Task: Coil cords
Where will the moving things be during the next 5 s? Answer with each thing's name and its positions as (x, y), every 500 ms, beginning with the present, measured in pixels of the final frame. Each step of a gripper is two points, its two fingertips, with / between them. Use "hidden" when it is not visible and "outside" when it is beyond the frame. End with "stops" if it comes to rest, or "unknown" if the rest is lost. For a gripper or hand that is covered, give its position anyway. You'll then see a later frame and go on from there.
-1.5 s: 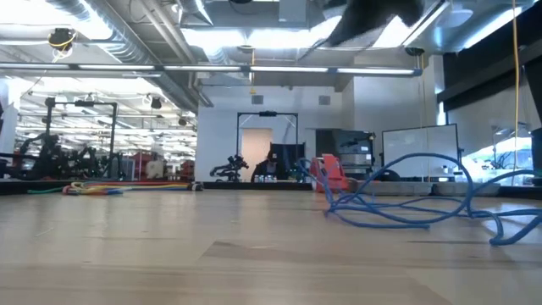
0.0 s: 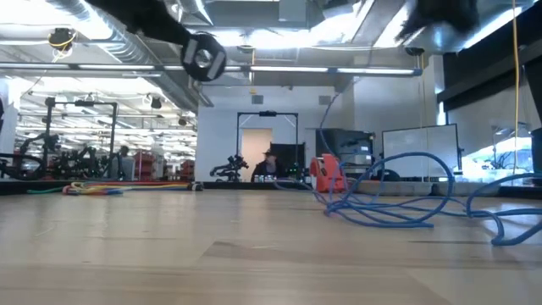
black spool: (203, 57) (201, 54) (199, 51) (197, 47) stops
blue cord: (405, 199) (401, 199) (397, 198) (393, 197) (393, 197) (393, 197) (393, 197) (393, 197) (393, 197) (390, 197) (386, 197)
robot's left gripper: (203, 46)/(203, 46) (184, 50)/(184, 50) (189, 42)/(189, 42) (191, 38)/(191, 38) stops
robot's right gripper: (394, 34)/(394, 34) (438, 121)/(438, 120) (405, 122)/(406, 117) (323, 32)/(331, 29) (267, 89)/(276, 90) (258, 94)/(266, 95) (248, 53)/(255, 59) (216, 84)/(226, 88) (194, 97)/(204, 102) (194, 108)/(195, 109) (148, 34)/(149, 34)

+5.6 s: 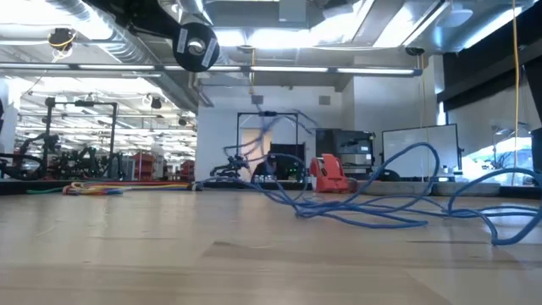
black spool: (196, 47) (207, 14) (216, 22) (207, 57) (212, 21) (222, 26) (211, 67) (207, 69) (210, 71) (214, 75) (213, 109)
blue cord: (371, 196) (376, 200) (372, 198) (375, 198) (385, 200) (386, 200) (386, 193) (397, 197) stops
robot's left gripper: (191, 39)/(191, 38) outside (212, 11)/(213, 11) (202, 47)/(202, 47) outside (214, 6)/(215, 6) (208, 49)/(208, 49) (198, 67)/(198, 68) (205, 16)/(205, 16) (210, 32)/(210, 33) (220, 90)/(219, 91)
robot's right gripper: outside (278, 81)/(278, 81) (160, 14)/(160, 14) outside (326, 53)/(326, 53) outside outside outside (337, 119)/(337, 119) (326, 144)/(326, 144) (326, 144)/(326, 143)

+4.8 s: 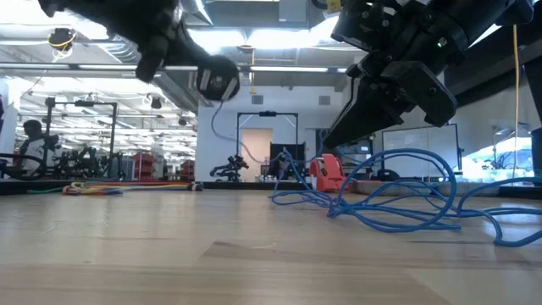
black spool: (217, 78) (207, 155) (206, 184) (207, 188) stops
robot's left gripper: (214, 58)/(214, 58) (210, 144)/(209, 145) (203, 165)/(201, 170) (203, 139)/(194, 157) (199, 69)/(191, 72) (170, 26)/(165, 22) (154, 27)/(149, 22) (133, 17)/(125, 10) (137, 54)/(130, 48) (142, 69)/(136, 65) (142, 69)/(136, 65)
robot's right gripper: (326, 144)/(326, 143) (325, 141)/(325, 141) (325, 141)/(325, 140) (326, 144)/(324, 138) (319, 67)/(316, 66) (362, 42)/(359, 46) (397, 50)/(394, 56) (432, 36)/(426, 42) (431, 62)/(425, 67) (427, 68)/(422, 73) (427, 69)/(422, 74)

